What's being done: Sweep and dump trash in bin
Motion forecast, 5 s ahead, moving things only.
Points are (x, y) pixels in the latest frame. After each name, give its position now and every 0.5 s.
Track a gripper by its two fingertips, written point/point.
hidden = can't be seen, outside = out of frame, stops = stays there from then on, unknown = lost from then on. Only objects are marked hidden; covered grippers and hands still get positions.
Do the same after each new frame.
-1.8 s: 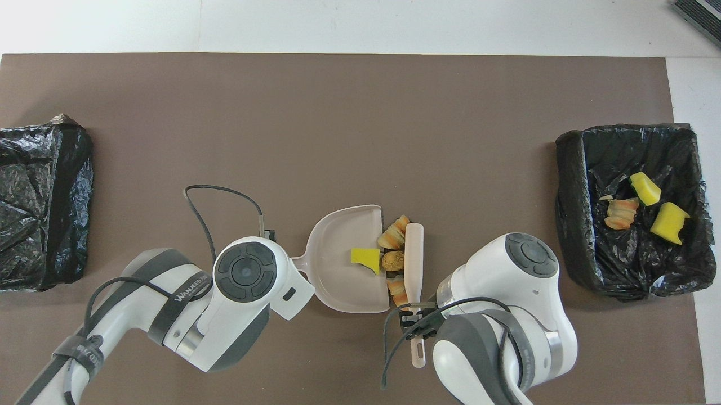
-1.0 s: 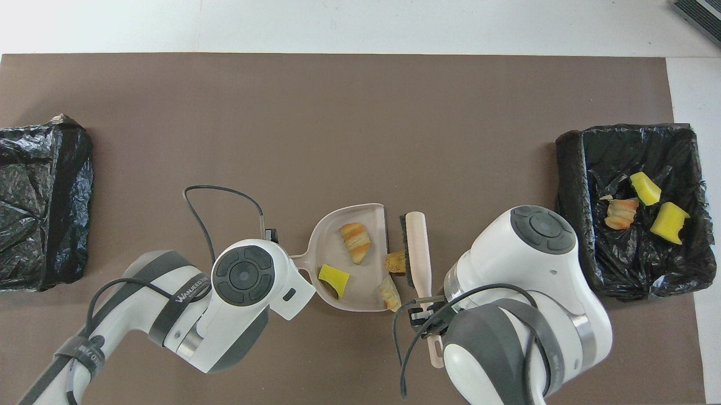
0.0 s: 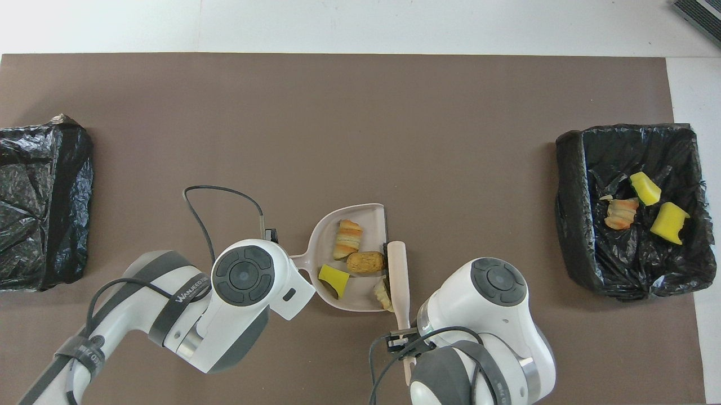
beige dustpan: (332, 258) (332, 255) (325, 243) (305, 214) (257, 174) (168, 154) (44, 189) (8, 200) (1, 158) hidden hidden
beige hand brush: (401, 312) (397, 304) (416, 294) (436, 291) (410, 305) (366, 323) (361, 330) stops
yellow sponge piece: (333, 280) (331, 274) (322, 261) (301, 235) (252, 200) (167, 184) (34, 213) hidden hidden hidden hidden
striped croissant piece: (347, 239) (342, 231) (333, 217) (312, 190) (264, 151) (182, 132) (53, 162) hidden hidden (10, 168) (8, 160)
brown bread nugget: (365, 262) (355, 257) (343, 244) (324, 217) (276, 178) (191, 159) (58, 192) hidden hidden (16, 200) (14, 199)
pale croissant piece: (383, 294) (363, 287) (346, 275) (326, 249) (279, 214) (194, 197) (59, 233) hidden hidden (15, 231) (20, 234)
robot's left gripper: (274, 268)/(274, 254) (275, 265)/(274, 251) (270, 257)/(269, 243) (244, 228)/(243, 214) (194, 185)/(192, 169) (96, 175)/(95, 159) outside outside outside outside outside
robot's right gripper: (413, 353)/(402, 354) (390, 345)/(379, 346) (433, 339)/(420, 339) (454, 338)/(440, 338) (429, 348)/(416, 348) (370, 362)/(357, 361) (369, 370)/(357, 371) (368, 367)/(356, 368) (375, 361)/(346, 362) (399, 310)/(355, 309) (494, 239)/(446, 237)

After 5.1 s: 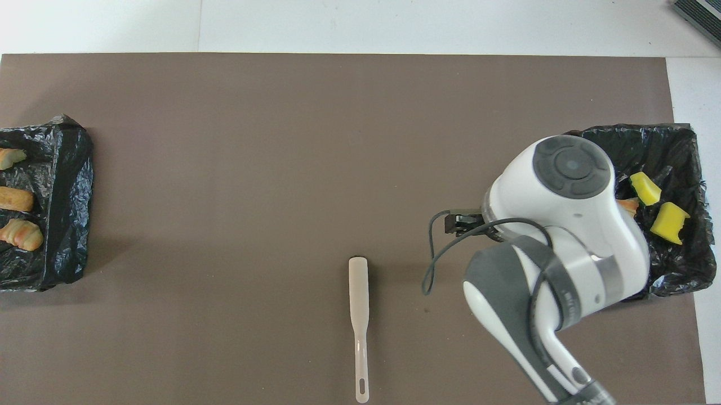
beige dustpan: hidden hidden (39, 163) (99, 159) (180, 149) (273, 154) (345, 159) (362, 175) stops
robot's left gripper: outside outside outside (2, 201)/outside (117, 200)/(104, 189) (238, 213)/(224, 206) (331, 219)/(317, 216) (368, 222)/(353, 221) (356, 198)/(311, 200) (268, 167)/(221, 162) (156, 163)/(105, 151)
robot's right gripper: (507, 233)/(458, 231) (623, 206)/(566, 200) outside/(673, 219) outside/(668, 218) outside/(665, 220) outside/(665, 222) outside/(665, 222) outside/(664, 223) outside/(664, 223) outside/(663, 224) outside/(657, 227)

